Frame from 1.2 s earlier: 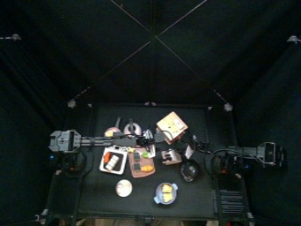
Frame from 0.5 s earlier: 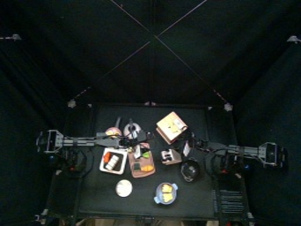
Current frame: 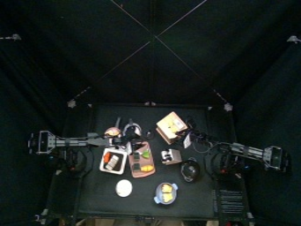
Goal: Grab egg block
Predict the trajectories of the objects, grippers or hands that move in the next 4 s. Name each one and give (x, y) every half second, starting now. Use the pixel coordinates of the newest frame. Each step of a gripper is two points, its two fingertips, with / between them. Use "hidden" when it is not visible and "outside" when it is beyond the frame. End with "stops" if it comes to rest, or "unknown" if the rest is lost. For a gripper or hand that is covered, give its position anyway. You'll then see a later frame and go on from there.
robot's left gripper: (143, 137)/(145, 146) (135, 129)/(138, 138) (132, 127)/(135, 137) stops
robot's right gripper: (171, 138)/(176, 133) (174, 125)/(179, 123) (175, 130)/(182, 130) (175, 133)/(182, 129) (171, 136)/(178, 132) (170, 134)/(177, 130) (170, 133)/(177, 129) stops

